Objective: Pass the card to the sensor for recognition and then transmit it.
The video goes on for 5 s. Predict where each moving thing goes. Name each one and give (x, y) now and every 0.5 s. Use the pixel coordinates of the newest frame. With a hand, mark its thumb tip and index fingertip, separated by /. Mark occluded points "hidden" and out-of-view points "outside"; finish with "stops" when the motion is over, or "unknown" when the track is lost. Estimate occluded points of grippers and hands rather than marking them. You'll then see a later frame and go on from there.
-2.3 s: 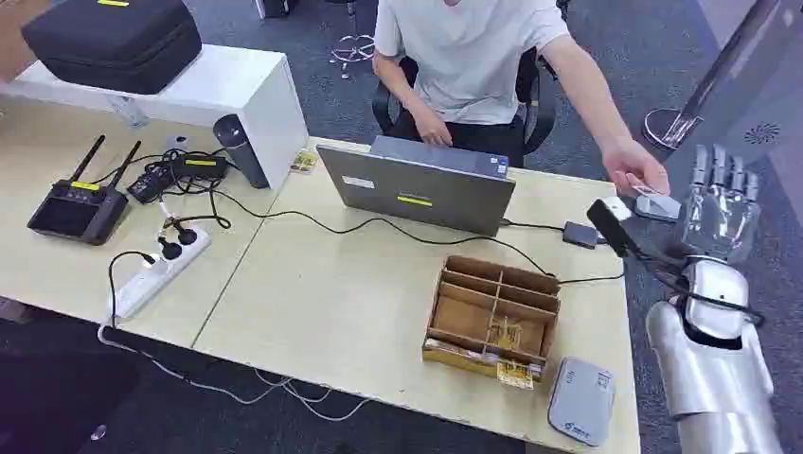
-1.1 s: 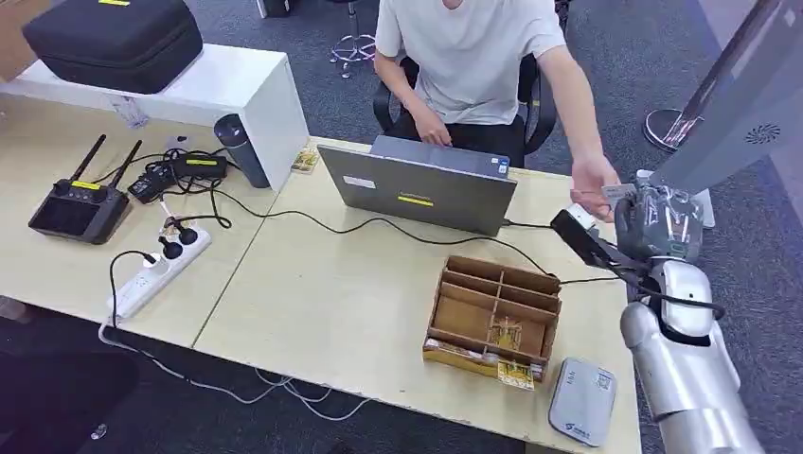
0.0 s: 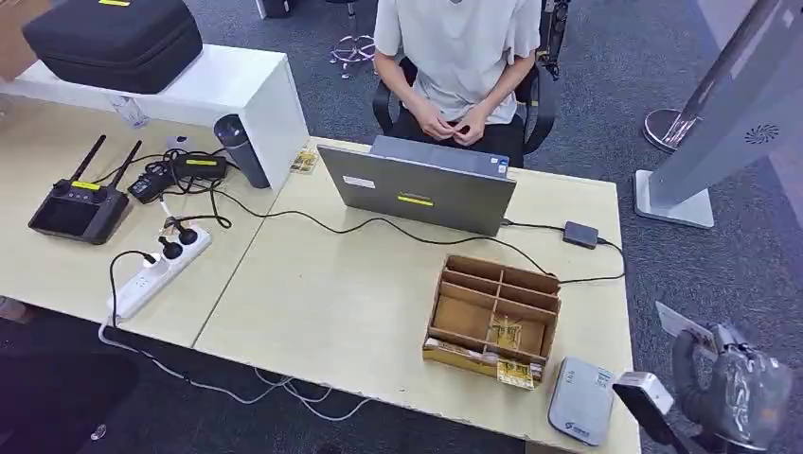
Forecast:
white card: (684, 326) (653, 346) (623, 367) (612, 324) (613, 239) (614, 154) (560, 158) (545, 189) stops
robot hand: (686, 331)/(711, 327) (655, 351)/(676, 345) (625, 372)/(640, 362) (613, 329)/(628, 317) (614, 243)/(631, 231) (615, 158)/(635, 145) (566, 181)/(602, 115) (566, 223)/(581, 142) (550, 315)/(584, 241) (538, 393)/(585, 326) (538, 414)/(568, 350)
human hand on the right: (455, 125)/(457, 137) (454, 122)/(455, 134) (453, 119)/(453, 131) (488, 125)/(485, 140) (547, 138)/(541, 155) (606, 151)/(597, 171) (555, 162)/(562, 169) (523, 166)/(542, 192) (484, 140)/(493, 158) (453, 119)/(454, 130) (452, 111)/(452, 123)

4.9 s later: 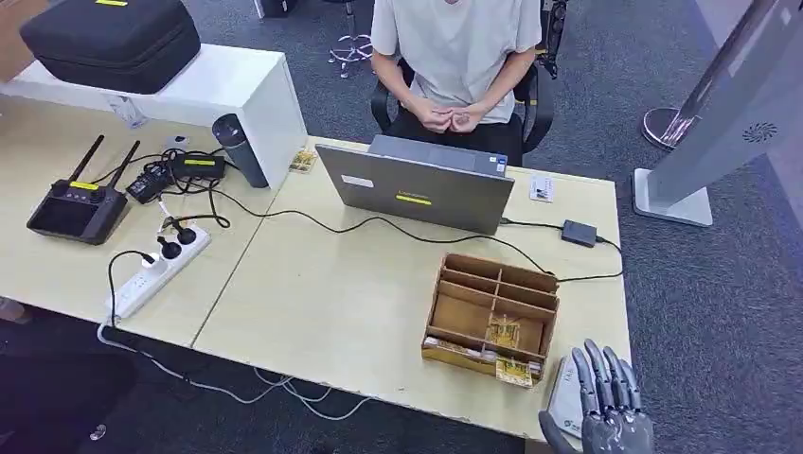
brown cardboard organizer: (492, 319) (492, 319) (492, 319) (492, 319) (492, 319) (492, 319) (492, 319) (494, 323) (498, 334) (500, 324) (501, 319)
robot hand: (543, 413)/(576, 349) (518, 421)/(537, 356) (507, 413)/(519, 347) (505, 394)/(515, 328) (503, 384)/(511, 320) (501, 387)/(508, 329) (498, 390)/(505, 338) (499, 389)/(505, 350) (506, 384)/(511, 367) (518, 290)/(523, 276) (512, 184)/(516, 168)
human hand on the left: (449, 110)/(449, 122) (450, 108)/(450, 120) (451, 106)/(452, 119) (452, 105)/(454, 118) (453, 104)/(455, 118) (453, 105)/(455, 119) (453, 106)/(455, 120) (453, 107)/(455, 120) (453, 107)/(455, 120) (449, 127)/(445, 137) (446, 137)/(440, 145)
human hand on the right: (452, 112)/(452, 123) (454, 107)/(453, 121) (455, 105)/(452, 120) (455, 104)/(451, 120) (455, 103)/(450, 121) (455, 104)/(450, 122) (455, 105)/(449, 122) (455, 106)/(450, 123) (455, 106)/(450, 123) (510, 124)/(501, 136) (533, 117)/(530, 130)

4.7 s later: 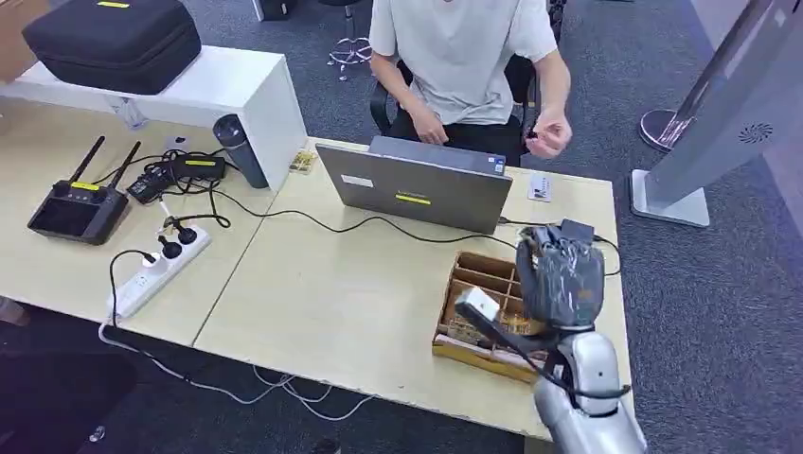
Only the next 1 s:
robot hand: (523, 243)/(528, 229) (505, 144)/(508, 126) (516, 115)/(521, 88)
human hand on the right: (537, 133)/(527, 143) (531, 107)/(531, 121) (549, 103)/(556, 118)

